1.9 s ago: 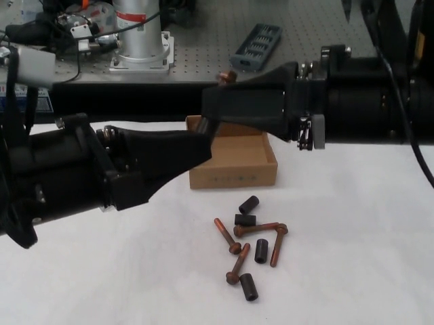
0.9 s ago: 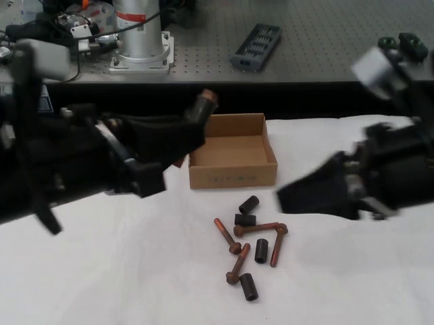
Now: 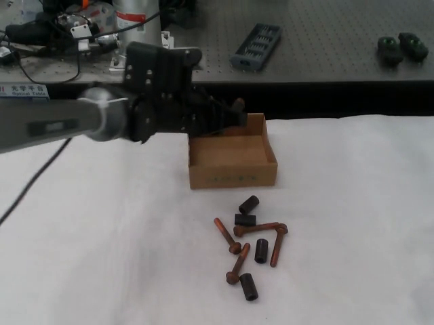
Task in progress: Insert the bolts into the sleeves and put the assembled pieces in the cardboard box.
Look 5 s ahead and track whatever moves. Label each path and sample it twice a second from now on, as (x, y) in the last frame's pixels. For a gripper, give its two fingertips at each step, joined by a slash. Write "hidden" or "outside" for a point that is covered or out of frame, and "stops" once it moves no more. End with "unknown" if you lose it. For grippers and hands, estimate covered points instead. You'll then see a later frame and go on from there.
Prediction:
copper bolt: (231, 118) (219, 154) (221, 155) (222, 156) stops
black sleeve: (234, 114) (223, 150) (225, 152) (227, 154) stops
cardboard box: (232, 152) (222, 152) (217, 152) stops
robot's left gripper: (236, 97)/(244, 98) (226, 126)/(238, 128) (227, 109)/(244, 112) (236, 71)/(236, 71) (173, 146)/(173, 146) (89, 287)/(89, 287) (82, 275)/(82, 276) (85, 255)/(85, 255) stops
robot's right gripper: outside outside outside outside outside outside outside (314, 223)/(331, 227) (275, 234)/(292, 236) (275, 235)/(288, 236) (273, 241)/(287, 243)

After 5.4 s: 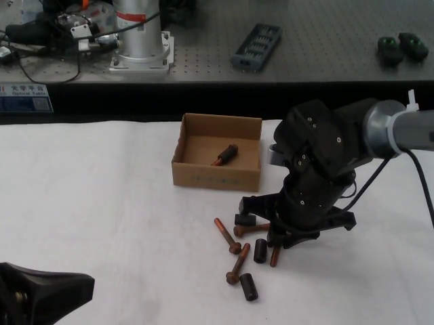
copper bolt: (278, 244) (278, 244) (283, 246) (329, 264) (375, 281) (413, 296) (419, 299) (425, 302) (430, 305) stops
robot's left gripper: (85, 252)/(85, 252) (85, 252)/(85, 252) (85, 252)/(85, 252) (86, 252)/(86, 253) (132, 254)/(144, 265) (214, 255)/(237, 261) (253, 273)/(275, 267) (253, 279)/(274, 273) (257, 269)/(275, 263) (258, 272)/(276, 265) (261, 273)/(272, 269)
robot's right gripper: (270, 241)/(283, 243) (273, 238)/(286, 241) (279, 243)/(282, 244) (292, 255)/(296, 255) (344, 276)/(348, 275) (412, 292)/(416, 291) (425, 302)/(429, 300) stops

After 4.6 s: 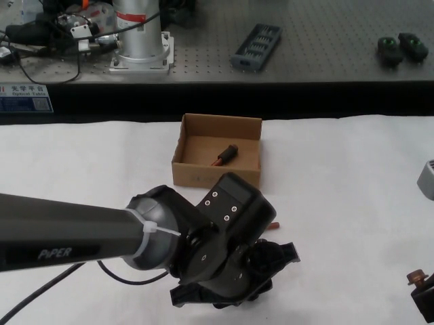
copper bolt: (430, 305) (430, 305) (429, 303) (347, 222) (295, 154) (285, 134) (285, 127) (284, 122) (284, 118) (281, 126) (271, 140)
black sleeve: (249, 287) (252, 289) (279, 272) (276, 241) (266, 215) (274, 194) (274, 180) (274, 170) (273, 160) (273, 157) (269, 147)
robot's left gripper: (259, 271)/(276, 265) (262, 273)/(273, 269) (284, 259)/(297, 257) (277, 212)/(285, 218) (271, 182)/(276, 188) (272, 172)/(277, 178) (270, 157)/(276, 162) (270, 143)/(278, 147) (267, 131)/(275, 134) (267, 120)/(275, 123) (268, 123)/(276, 126)
robot's right gripper: (425, 302)/(429, 300) (425, 302)/(429, 300) (423, 299)/(428, 297) (332, 198)/(335, 199) (286, 131)/(288, 134) (284, 122)/(286, 125) (282, 121)/(284, 124) (284, 112)/(286, 115) (282, 109)/(285, 111) (280, 112)/(283, 114) (278, 130)/(282, 132)

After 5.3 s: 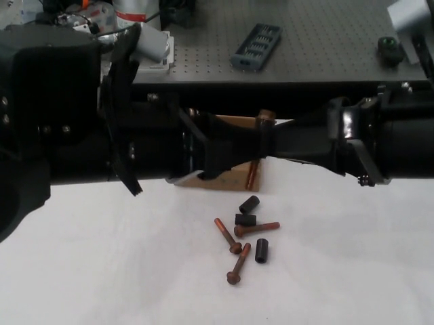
copper bolt: hidden hidden (224, 157) (224, 157) (222, 157) (220, 155) (224, 156) (228, 159) (233, 161) stops
black sleeve: hidden hidden (228, 154) (228, 154) (226, 154) (224, 153) (228, 155) (232, 157) (235, 159) stops
copper bolt: (258, 150) (244, 127) (216, 115) (224, 148) (224, 156) (229, 170) stops
black sleeve: (262, 136) (247, 117) (219, 107) (227, 141) (226, 145) hidden hidden hidden hidden hidden hidden
robot's left gripper: (261, 113)/(270, 116) (246, 90)/(255, 94) (218, 75)/(226, 77) (233, 125)/(240, 126) (227, 122)/(236, 123) (227, 102)/(238, 104) (243, 69)/(243, 69) (186, 168)/(186, 168) (136, 251)/(137, 251) (132, 211)/(132, 211) (132, 211)/(132, 211)
robot's right gripper: (268, 141)/(287, 149) (306, 169)/(325, 172) (393, 215)/(395, 215) (401, 212)/(403, 212) (397, 212)/(398, 211) (396, 212)/(398, 212) (399, 222)/(400, 222) (400, 225)/(401, 225) (400, 224)/(401, 224) (373, 238)/(374, 238) (294, 246)/(310, 251)

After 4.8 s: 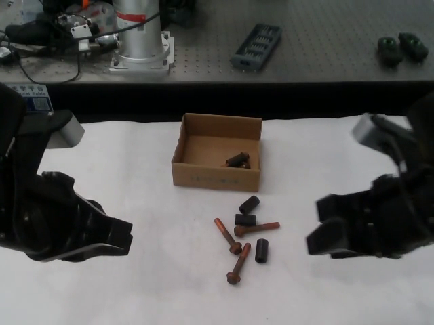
black sleeve: (262, 251) (262, 251) (262, 251) (262, 251) (262, 251) (262, 251) (279, 236) (312, 230) (391, 258) (401, 254) (403, 252)
robot's left gripper: (132, 211)/(132, 211) (132, 209)/(132, 209) (135, 199)/(135, 200) (136, 195)/(136, 195) (135, 194)/(136, 195) (135, 194)/(136, 195) (135, 194)/(136, 195) (153, 165)/(161, 189) (193, 180)/(198, 210) (233, 178)/(230, 205) (239, 184)/(228, 208)
robot's right gripper: (310, 245)/(328, 249) (267, 234)/(282, 239) (260, 249)/(276, 252) (253, 261)/(269, 263) (254, 258)/(269, 260) (260, 256)/(267, 257) (277, 253)/(284, 252) (304, 242)/(311, 240) (394, 274)/(402, 272) (402, 273)/(410, 270) (405, 269)/(412, 266)

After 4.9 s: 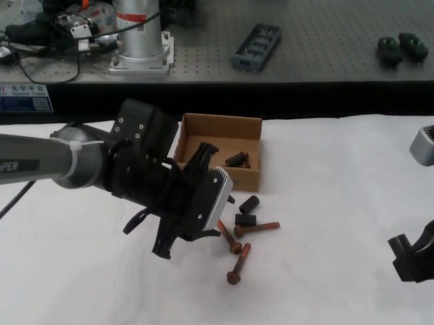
black sleeve: (403, 252) (402, 251) (399, 246) (399, 246) (399, 246) (401, 242) (406, 238) (418, 236) (417, 236) (377, 210) (377, 210)
copper bolt: (228, 236) (228, 236) (229, 236) (229, 236) (231, 236) (231, 237) (236, 237) (240, 232) (226, 220) hidden hidden
copper bolt: (239, 264) (239, 264) (240, 263) (240, 263) (242, 264) (243, 264) (250, 270) (264, 282) (267, 283) (281, 287) (281, 287)
robot's left gripper: (237, 183)/(227, 207) (241, 200)/(229, 224) (244, 208)/(233, 229) (245, 213)/(235, 231) (251, 221)/(244, 234) (252, 225)/(247, 235) (254, 224)/(249, 234) (268, 208)/(265, 219) (262, 156)/(263, 157) (233, 165)/(233, 166) (203, 254)/(203, 255)
robot's right gripper: (405, 269)/(413, 266) (404, 268)/(412, 265) (401, 263)/(409, 260) (401, 262)/(409, 260) (401, 262)/(409, 259) (400, 261)/(408, 258) (406, 254)/(414, 251) (425, 256)/(433, 253) (419, 252)/(426, 248) (378, 225)/(384, 223) (377, 224)/(384, 223)

